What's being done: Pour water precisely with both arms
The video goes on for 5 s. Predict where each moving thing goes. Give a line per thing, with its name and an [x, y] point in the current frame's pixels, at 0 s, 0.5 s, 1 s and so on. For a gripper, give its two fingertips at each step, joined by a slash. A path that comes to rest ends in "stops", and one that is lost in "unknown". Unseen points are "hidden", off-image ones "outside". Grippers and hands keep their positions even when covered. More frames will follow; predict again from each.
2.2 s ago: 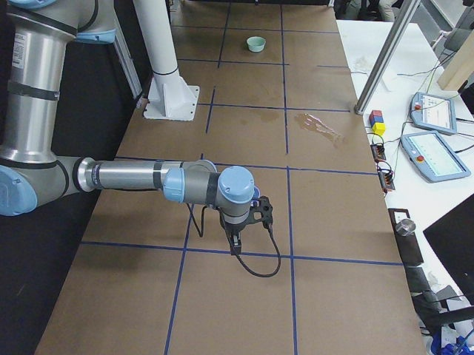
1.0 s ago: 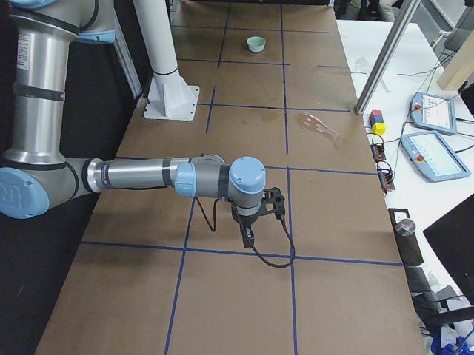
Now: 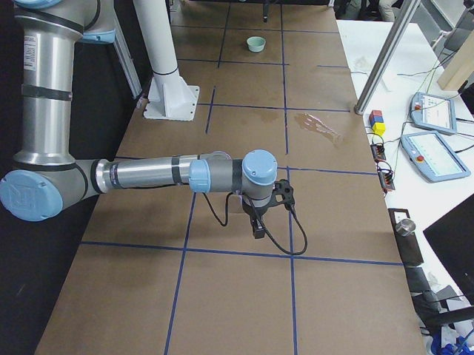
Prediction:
pale green bowl: [256, 44] [256, 44] [256, 44] [259, 46] [269, 49] [278, 53] [275, 72] [271, 90] [268, 104] stops
robot's left gripper: [267, 16]/[266, 22] [261, 31]/[261, 36] [258, 38]/[258, 41] [258, 42]/[258, 43] [265, 43]/[265, 43] [278, 52]/[278, 52] [272, 83]/[272, 83] [267, 98]/[267, 98] [268, 92]/[269, 96] [271, 64]/[272, 71] [272, 56]/[272, 63]
robot's right gripper: [250, 209]/[256, 234] [251, 209]/[257, 234] [251, 209]/[257, 234] [251, 209]/[256, 234] [251, 209]/[256, 234] [251, 208]/[257, 233] [251, 208]/[257, 233] [251, 208]/[257, 232] [252, 207]/[259, 231] [257, 202]/[263, 226] [262, 175]/[266, 198]

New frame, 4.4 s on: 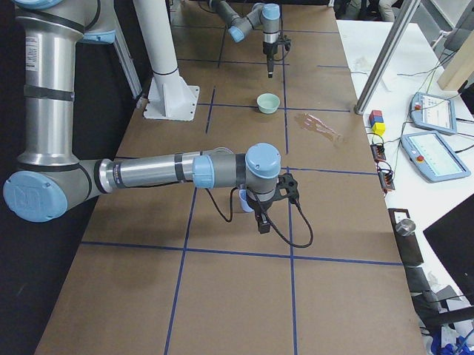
robot's left gripper: [270, 71]/[271, 79] [272, 56]/[272, 64] stops
robot's right gripper: [255, 204]/[262, 229] [262, 185]/[267, 209] [258, 164]/[260, 186] [243, 168]/[245, 189] [241, 176]/[242, 196] [240, 184]/[242, 204] [239, 192]/[241, 210] [240, 192]/[243, 210] [245, 193]/[247, 211] [248, 192]/[251, 210] [248, 195]/[251, 213]

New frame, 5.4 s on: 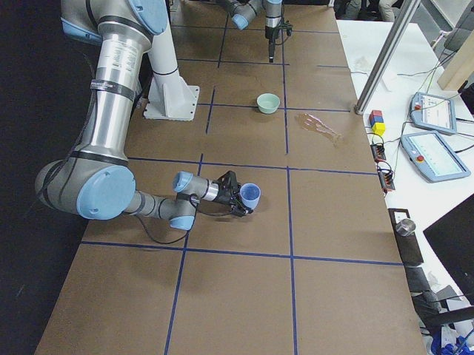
light blue cup: [250, 197] [254, 191] [257, 185] [260, 180] [271, 159] [281, 138] [282, 123] [278, 110] [274, 100] [271, 99] [270, 99]
robot's right gripper: [250, 195]/[253, 212] [252, 193]/[255, 211] [254, 193]/[257, 207] [262, 180]/[267, 193] [276, 156]/[282, 166] [284, 138]/[290, 146] [285, 125]/[291, 130] [280, 111]/[285, 113] [276, 107]/[280, 106] [273, 107]/[278, 104] [272, 107]/[276, 103]

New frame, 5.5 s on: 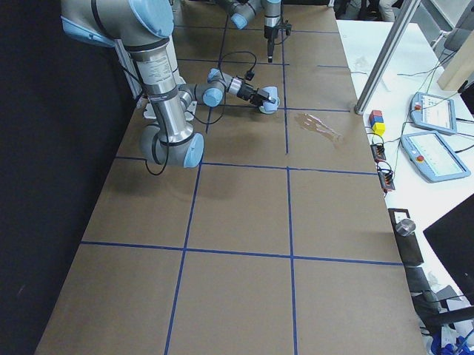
light blue cup: [270, 98] [270, 98] [270, 98] [270, 98] [270, 98] [270, 98] [273, 95] [276, 93] [278, 90] [283, 119] [281, 147]
robot's right gripper: [272, 107]/[276, 103] [272, 107]/[276, 103] [272, 107]/[276, 102] [272, 107]/[276, 102] [272, 107]/[276, 102] [272, 106]/[277, 102] [274, 101]/[278, 97] [276, 94]/[280, 93] [280, 95]/[282, 101] [284, 123]/[287, 132] [282, 149]/[285, 160]

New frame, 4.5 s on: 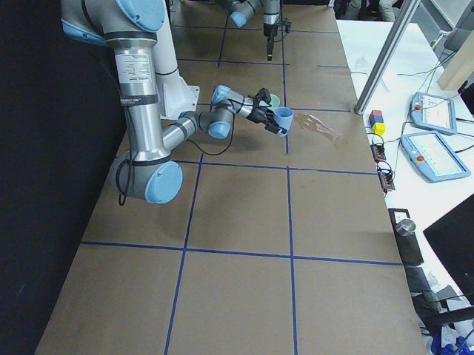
light blue cup: [283, 121] [281, 148] [276, 173] [272, 185] [270, 190] [269, 190] stops
robot's right gripper: [284, 125]/[287, 134] [282, 150]/[285, 161] [277, 173]/[281, 186] [273, 188]/[276, 201] [271, 191]/[274, 205] [269, 190]/[272, 204] [268, 190]/[271, 203] [266, 186]/[270, 202] [265, 186]/[269, 202] [255, 187]/[260, 204] [244, 192]/[249, 211]

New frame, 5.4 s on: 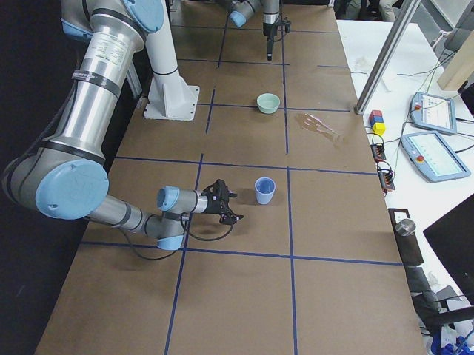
pale green bowl: [268, 104] [268, 104] [268, 104] [268, 104] [268, 104] [268, 104] [270, 100] [273, 95] [277, 90] [280, 70] [283, 42]
robot's left gripper: [271, 54]/[270, 61] [271, 55]/[270, 61] [271, 56]/[271, 63] [272, 62]/[273, 69] [270, 73]/[271, 81] [267, 86]/[269, 94] [266, 94]/[268, 100] [266, 99]/[266, 100] [273, 93]/[273, 93] [282, 66]/[282, 66] [287, 38]/[287, 38]
robot's right gripper: [238, 197]/[243, 217] [245, 209]/[250, 231] [261, 223]/[266, 247] [264, 227]/[268, 253] [255, 213]/[257, 238] [251, 214]/[253, 240] stops

